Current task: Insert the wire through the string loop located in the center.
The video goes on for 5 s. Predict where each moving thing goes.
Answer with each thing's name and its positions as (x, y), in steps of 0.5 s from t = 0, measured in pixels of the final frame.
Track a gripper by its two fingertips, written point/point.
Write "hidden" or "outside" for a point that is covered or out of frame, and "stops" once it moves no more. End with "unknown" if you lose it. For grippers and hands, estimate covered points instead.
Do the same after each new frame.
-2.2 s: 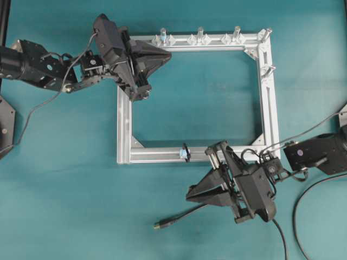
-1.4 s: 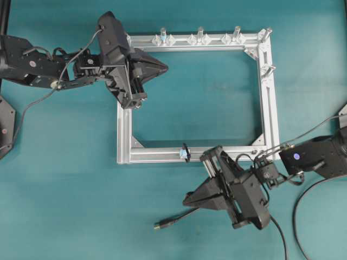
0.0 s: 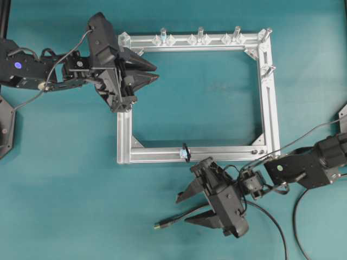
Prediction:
black USB cable: (265, 213) (265, 213) (265, 213) (266, 213) (266, 212) (270, 206) (274, 203) (282, 197) (291, 191) (295, 186) (297, 183)
robot's right gripper: (188, 228)/(177, 203) (188, 230)/(177, 206) (187, 230)/(176, 207) (187, 218)/(186, 215) (187, 218)/(186, 214) (189, 213)/(188, 208) (193, 210)/(191, 205) (210, 202)/(208, 198) (227, 178)/(225, 174) (236, 157)/(235, 152) (234, 155)/(233, 150)

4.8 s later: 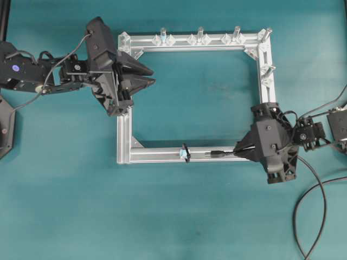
black USB cable: (297, 184) (296, 183) (296, 183) (289, 184) (277, 185) (273, 183) stops
robot's left gripper: (151, 70)/(155, 83) (151, 72)/(156, 85) (152, 72)/(156, 86) (152, 72)/(156, 86) (152, 74)/(156, 87) (153, 78)/(156, 91) (152, 82)/(156, 95) (138, 87)/(144, 121) (152, 105)/(155, 141) (167, 129)/(167, 167) (168, 141)/(166, 180)
robot's right gripper: (235, 156)/(235, 151) (234, 155)/(233, 150) (234, 155)/(233, 150) (221, 156)/(220, 151) (201, 158)/(200, 154) (193, 154)/(193, 150) stops

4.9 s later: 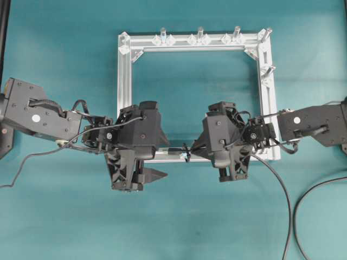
black USB cable: (271, 183) (271, 183) (271, 183) (271, 183) (270, 183) (270, 183) (269, 184) (268, 185) (267, 186) (267, 186) (257, 186)
robot's left gripper: (168, 141)/(166, 180) (176, 144)/(175, 181) (177, 130)/(178, 165) (177, 130)/(178, 164) (177, 143)/(177, 154) (175, 147)/(175, 158) (175, 148)/(174, 159) (173, 148)/(173, 159) (174, 149)/(173, 158) (172, 149)/(171, 159) (158, 148)/(157, 157)
robot's right gripper: (192, 154)/(191, 150) (192, 154)/(191, 150) (192, 154)/(191, 150) (192, 154)/(191, 150) (191, 153)/(191, 149) (190, 155)/(189, 151) (189, 155)/(188, 151) (189, 163)/(188, 143) (192, 169)/(191, 135) (210, 165)/(209, 130) (214, 164)/(213, 129)

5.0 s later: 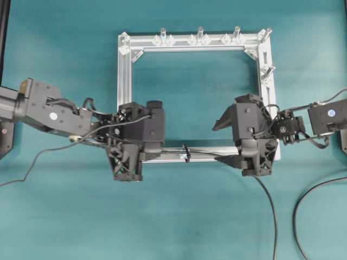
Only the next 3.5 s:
black USB cable: (258, 186) (245, 185) (233, 183) (223, 181) (219, 182) (222, 184) stops
robot's left gripper: (159, 148)/(158, 157) (139, 145)/(139, 154) (119, 143)/(118, 152) (107, 142)/(107, 151) (99, 143)/(99, 152) (104, 149)/(104, 157) (106, 158)/(105, 166) (106, 156)/(106, 164)

